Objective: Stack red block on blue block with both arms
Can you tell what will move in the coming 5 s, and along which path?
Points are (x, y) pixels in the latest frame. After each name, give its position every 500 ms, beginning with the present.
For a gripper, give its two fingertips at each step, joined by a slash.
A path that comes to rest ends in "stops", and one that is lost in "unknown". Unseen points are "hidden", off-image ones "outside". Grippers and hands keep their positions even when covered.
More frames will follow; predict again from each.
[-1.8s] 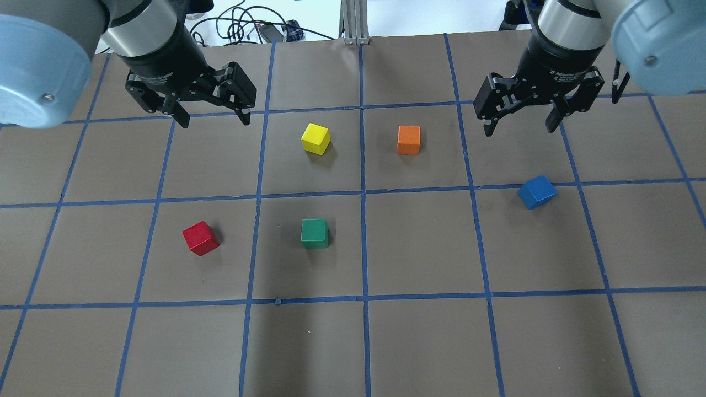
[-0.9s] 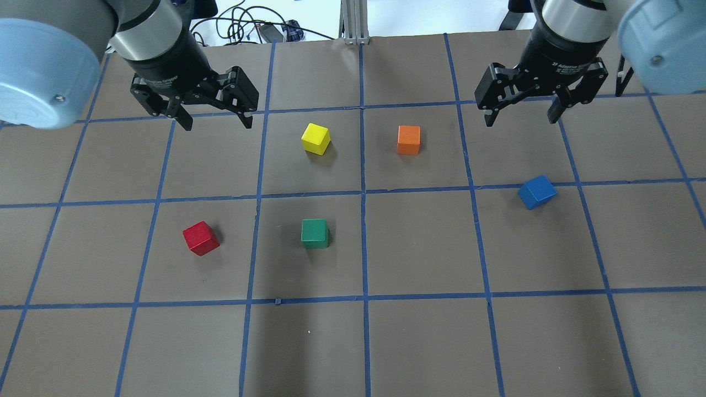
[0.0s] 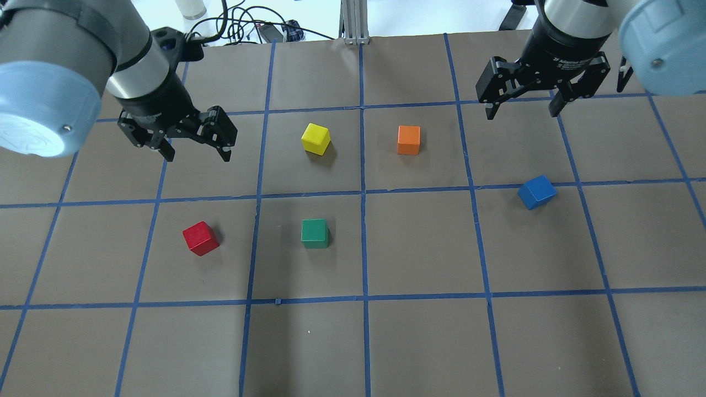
red block: (201, 238) (201, 238) (201, 238) (201, 238) (211, 232) (261, 199) (311, 166) (367, 178) (394, 194) (403, 202) (405, 205)
robot's left gripper: (172, 169)/(222, 168) (163, 224)/(206, 218) (171, 239)/(212, 231) (180, 246)/(218, 236) (187, 239)/(210, 233) (208, 181)/(232, 179) (294, 157)/(318, 156) (361, 183)/(385, 183) (385, 200)/(408, 200) (390, 207)/(413, 208) (373, 194)/(414, 194)

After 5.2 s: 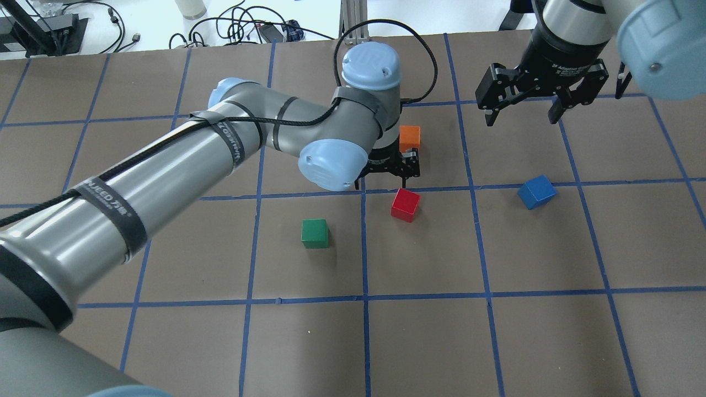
red block: (405, 205) (405, 205) (405, 205) (405, 205) (405, 205) (405, 205) (405, 205) (417, 200) (441, 189) (467, 178) (534, 176)
robot's left gripper: (358, 186)/(400, 184) (277, 158)/(322, 155) (203, 141)/(253, 140) (183, 142)/(236, 140) (183, 145)/(237, 143) (185, 148)/(238, 146) (185, 150)/(238, 150) stops
robot's right gripper: (490, 121)/(548, 119) (472, 136)/(526, 139) (430, 168)/(478, 171) (394, 188)/(438, 193) (384, 198)/(425, 205) (384, 196)/(424, 204) (387, 198)/(424, 206) (394, 201)/(416, 206) (411, 187)/(435, 191) (466, 177)/(491, 174) (528, 180)/(552, 173)

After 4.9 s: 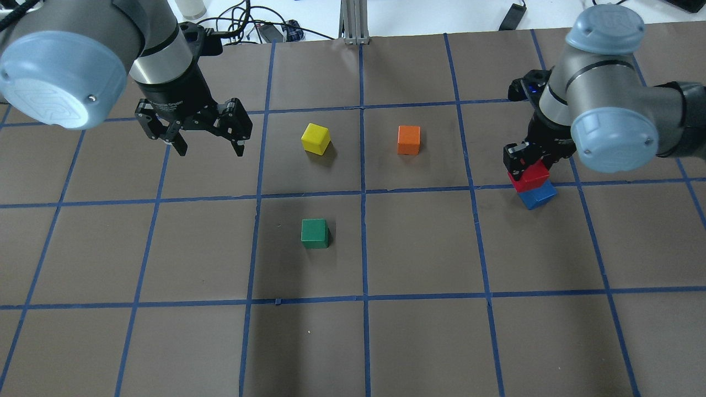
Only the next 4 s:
red block: (528, 174) (554, 183) stops
robot's right gripper: (516, 176)/(540, 170) (543, 187)/(566, 178) (542, 184)/(563, 175) (538, 186)/(560, 178) (538, 186)/(560, 179) (532, 185)/(569, 173) (535, 150)/(578, 139) (479, 129)/(530, 121) (460, 119)/(515, 112)

